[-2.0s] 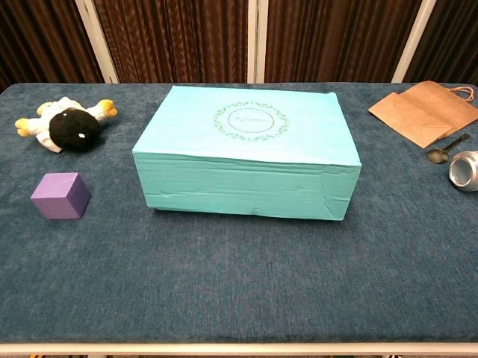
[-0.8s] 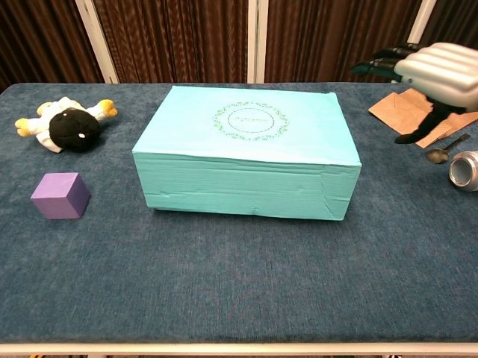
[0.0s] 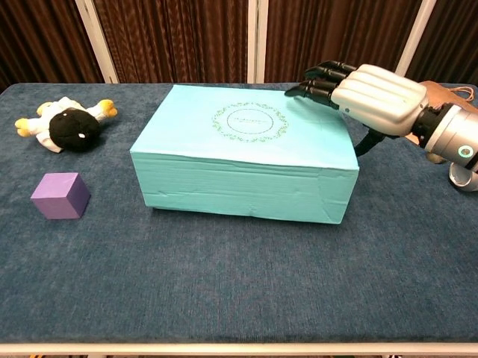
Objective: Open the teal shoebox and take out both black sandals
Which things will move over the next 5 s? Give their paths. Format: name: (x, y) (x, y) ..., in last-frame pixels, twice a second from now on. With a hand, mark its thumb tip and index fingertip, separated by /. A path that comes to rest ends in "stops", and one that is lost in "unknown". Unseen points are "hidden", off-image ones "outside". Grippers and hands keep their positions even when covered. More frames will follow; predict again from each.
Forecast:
teal shoebox: (244, 154) (237, 153) (242, 132) (271, 110) (265, 108) (259, 108) (257, 112) (261, 136) stops
black sandal: hidden hidden hidden (259, 125) (250, 126) (247, 126) stops
five-fingered robot hand: (350, 155)/(286, 93) (340, 161)/(297, 121) (346, 112)/(326, 81) (356, 62)/(364, 81) (321, 42)/(345, 63) (302, 3)/(330, 28) (313, 5)/(322, 3) (331, 51)/(322, 14) (332, 138)/(302, 108) (323, 141)/(291, 111) (319, 143)/(288, 117)

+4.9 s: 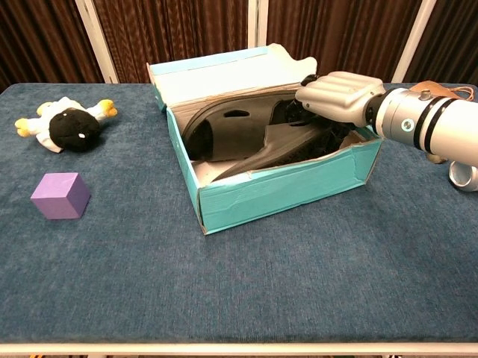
teal shoebox: (261, 138) (258, 137) (258, 137) (258, 137) (249, 139) (249, 139) (249, 139) (249, 139) (249, 139) (248, 139) (239, 139)
black sandal: (280, 148) (265, 128) (326, 46) (441, 42) (403, 112) (372, 106) (373, 111) stops
black sandal: (246, 125) (243, 126) (243, 126) (243, 126) (235, 128) (235, 128) (235, 128) (235, 128) (235, 128) (235, 132) (226, 122)
five-fingered robot hand: (323, 148)/(290, 122) (299, 114)/(280, 84) (329, 36)/(317, 0) outside (453, 114)/(441, 63) (449, 87)/(420, 13) (302, 109)/(281, 70) (260, 125)/(241, 90) (261, 130)/(244, 98) (259, 137)/(243, 106) (252, 119)/(232, 94)

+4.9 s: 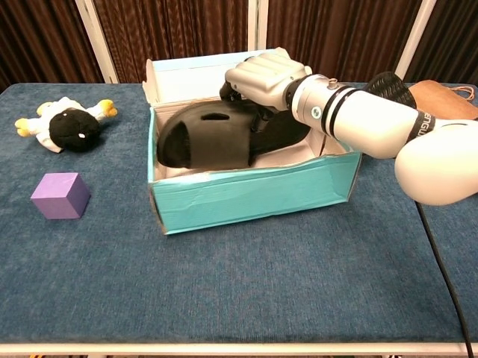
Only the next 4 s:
teal shoebox: (243, 142) (220, 127) (241, 147) (243, 154) stops
black sandal: (373, 115) (373, 114) (374, 113) (374, 113) (374, 113) (374, 113) (374, 113) (379, 109) (382, 106)
black sandal: (229, 133) (214, 78) (225, 126) (227, 145) (247, 76) (336, 67) (384, 113) (377, 139) (373, 142)
five-fingered robot hand: (254, 129)/(233, 106) (242, 81)/(226, 45) (250, 128)/(223, 96) (253, 144)/(221, 117) (290, 82)/(273, 40) (391, 70)/(359, 19) (436, 119)/(397, 60) (452, 119)/(425, 47) outside

